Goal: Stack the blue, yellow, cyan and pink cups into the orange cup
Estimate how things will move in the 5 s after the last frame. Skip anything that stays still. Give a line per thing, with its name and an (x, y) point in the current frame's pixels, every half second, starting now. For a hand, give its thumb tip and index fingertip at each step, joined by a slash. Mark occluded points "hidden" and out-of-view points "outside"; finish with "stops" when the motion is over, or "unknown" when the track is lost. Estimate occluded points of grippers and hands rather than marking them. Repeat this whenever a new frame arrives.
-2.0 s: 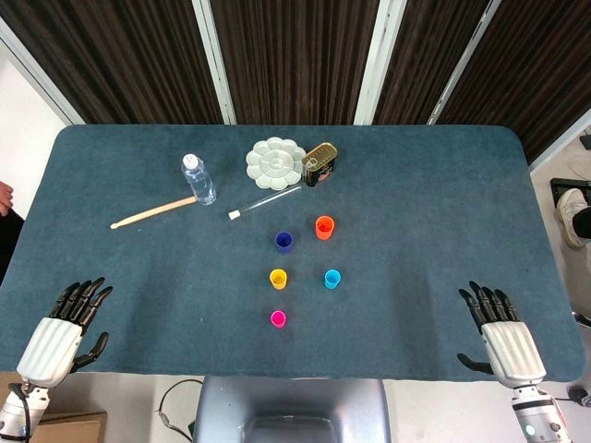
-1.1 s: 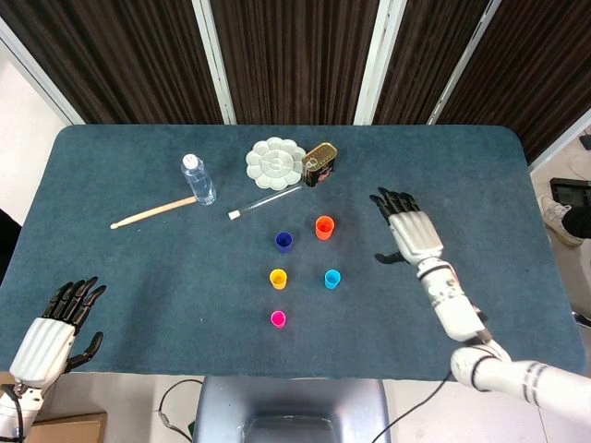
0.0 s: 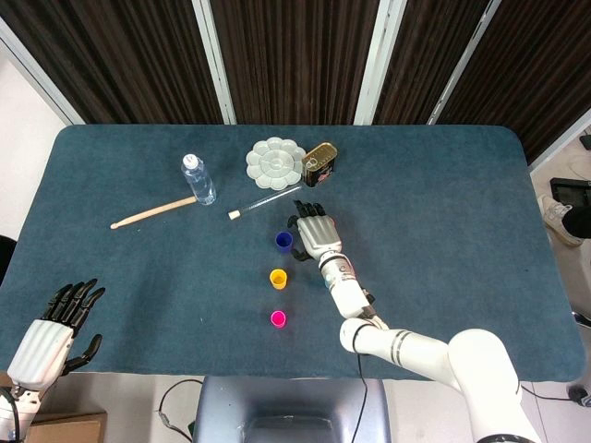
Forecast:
dark blue cup: (284, 242) (284, 242) (286, 240) (295, 234) (316, 216) (324, 226) stops
yellow cup: (278, 279) (278, 279) (278, 279) (278, 279) (278, 279) (278, 279) (278, 279) (278, 279) (279, 275) (311, 237) (330, 218)
right robot hand: (292, 249)/(288, 226) (282, 254)/(279, 231) (283, 251)/(282, 231) (292, 243)/(291, 224) (314, 224)/(313, 202) (322, 234)/(319, 197) (293, 275)/(276, 233) (284, 293)/(272, 267) (281, 285)/(273, 263) (311, 247)/(309, 226) (329, 228)/(329, 206)

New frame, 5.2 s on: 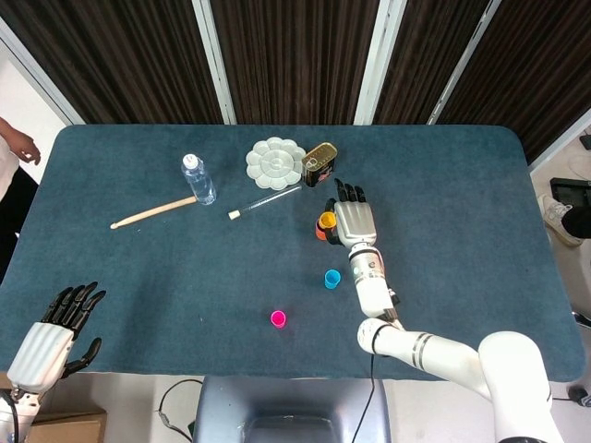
cyan cup: (332, 279) (332, 279) (332, 279) (332, 279) (332, 259) (331, 235) (326, 217) (324, 223) hidden (324, 225) (324, 225)
right robot hand: (327, 231)/(327, 209) (328, 254)/(321, 226) (336, 290)/(319, 251) (336, 289)/(326, 265) (333, 269)/(327, 248) (329, 244)/(328, 225) (323, 225)/(323, 204) (317, 237)/(314, 204) (302, 287)/(290, 247) (291, 330)/(275, 299) (284, 328)/(275, 307)

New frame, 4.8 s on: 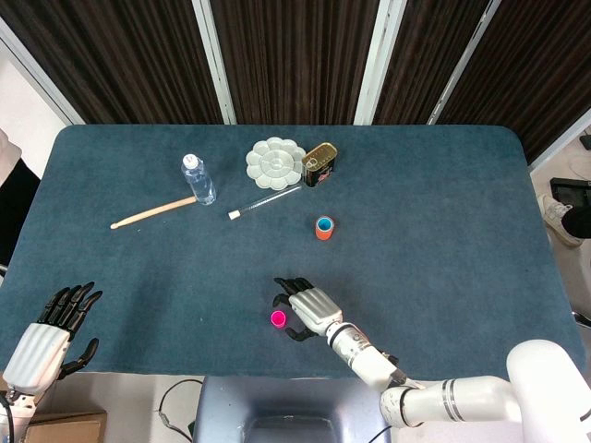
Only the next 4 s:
pink cup: (278, 318) (278, 318) (276, 322) (275, 315) (280, 278) (331, 215) (326, 220) (324, 224) (324, 225)
right robot hand: (285, 330)/(274, 305) (283, 326)/(276, 310) (280, 328)/(274, 313) (280, 322)/(275, 307) (284, 286)/(281, 269) (333, 224)/(334, 207) (328, 229)/(329, 211) (324, 234)/(327, 209) (325, 238)/(328, 201)

